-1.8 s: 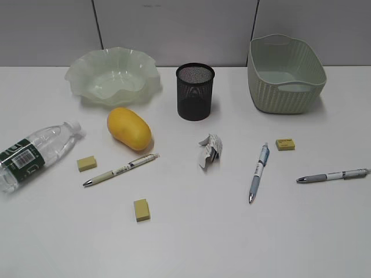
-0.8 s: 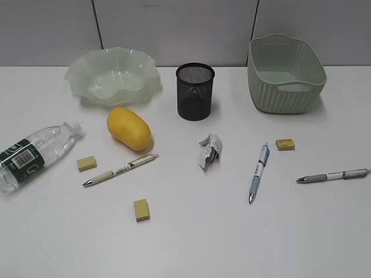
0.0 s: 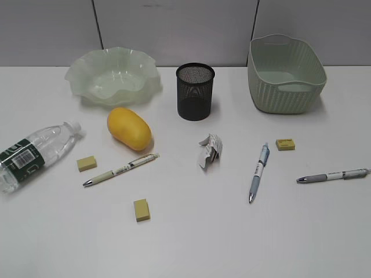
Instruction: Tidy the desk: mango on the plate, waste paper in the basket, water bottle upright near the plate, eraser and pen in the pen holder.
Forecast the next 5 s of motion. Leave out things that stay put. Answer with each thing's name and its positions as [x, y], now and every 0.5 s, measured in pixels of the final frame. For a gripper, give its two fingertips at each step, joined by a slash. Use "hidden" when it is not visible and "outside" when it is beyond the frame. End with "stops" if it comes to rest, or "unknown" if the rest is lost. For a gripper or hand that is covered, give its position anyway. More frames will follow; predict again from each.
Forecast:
yellow mango: [129, 129] [129, 129] [129, 129] [129, 129] [129, 129] [129, 129] [129, 129] [130, 130] [131, 126] [126, 96] [108, 60]
robot's left gripper: outside outside outside/[15, 98] [81, 126]/[110, 112] [106, 139]/[135, 122] [117, 145]/[146, 126] [122, 148]/[150, 128] [125, 145]/[148, 129] [128, 151]/[151, 135] [124, 114]/[149, 95] [97, 64]/[118, 44]

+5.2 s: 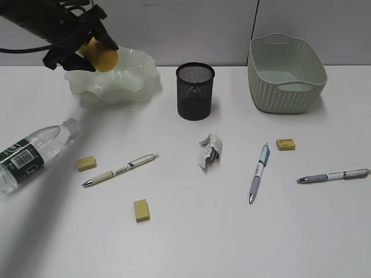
yellow mango: [99, 53] [110, 65] [104, 77] stops
robot's left gripper: [96, 67]/[115, 48] [107, 76]/[125, 62] [96, 74]/[120, 60] [77, 62]/[104, 52] [62, 13]/[95, 7] [17, 37]/[58, 41] outside outside stops

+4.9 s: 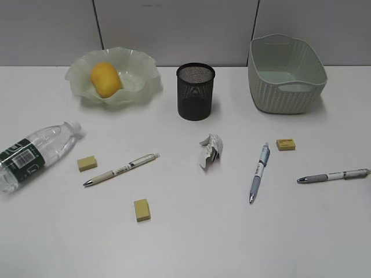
crumpled waste paper: [210, 151] [210, 151] [210, 151] [210, 151] [210, 151] [210, 147] [221, 98] [260, 35] [306, 34] [287, 83] [290, 82]
robot's right gripper: outside [324, 97]/[361, 104] [243, 90]/[277, 95] [217, 115]/[247, 121] [201, 131]/[228, 138] [201, 152]/[220, 156] [214, 107]/[217, 107] [271, 34]/[274, 34] [307, 41]/[309, 41] [278, 65]/[304, 66] [298, 33]/[329, 34]

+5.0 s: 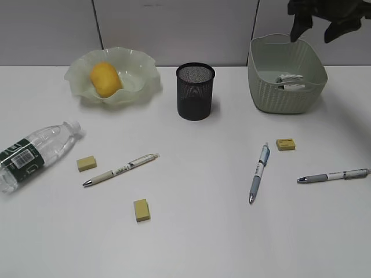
robot's left gripper: outside outside outside outside outside outside outside/[24, 117] [11, 128]/[38, 141] [25, 133]/[50, 146] [27, 150]/[46, 161] [27, 146]/[47, 156]
robot's right gripper: [295, 36]/[325, 37] [338, 11]/outside outside outside stops

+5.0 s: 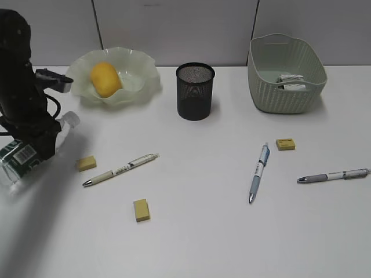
clear water bottle with green label: [35, 149] [33, 83] [30, 75] [27, 66] [33, 69] [50, 85] [61, 93] stops
robot's left gripper: [27, 146]/[47, 156] [26, 78]/[51, 85] outside/[30, 43] outside/[16, 45] [30, 74]/[58, 71] [50, 92]/[76, 92] [52, 94]/[78, 92] [47, 93]/[78, 91] [24, 103]/[60, 101] outside/[8, 123] outside

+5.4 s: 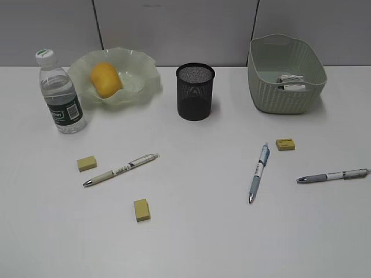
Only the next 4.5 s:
gray and white pen: [333, 176] [333, 176] [333, 176] [333, 176] [333, 176] [333, 176] [333, 176] [333, 176] [338, 175] [342, 170]
robot's right gripper: outside outside outside outside [345, 145]/outside [339, 153]/[365, 174] [328, 154]/[351, 173] [325, 170]/[348, 188] [333, 175]/[341, 182] [337, 178]/[343, 182]

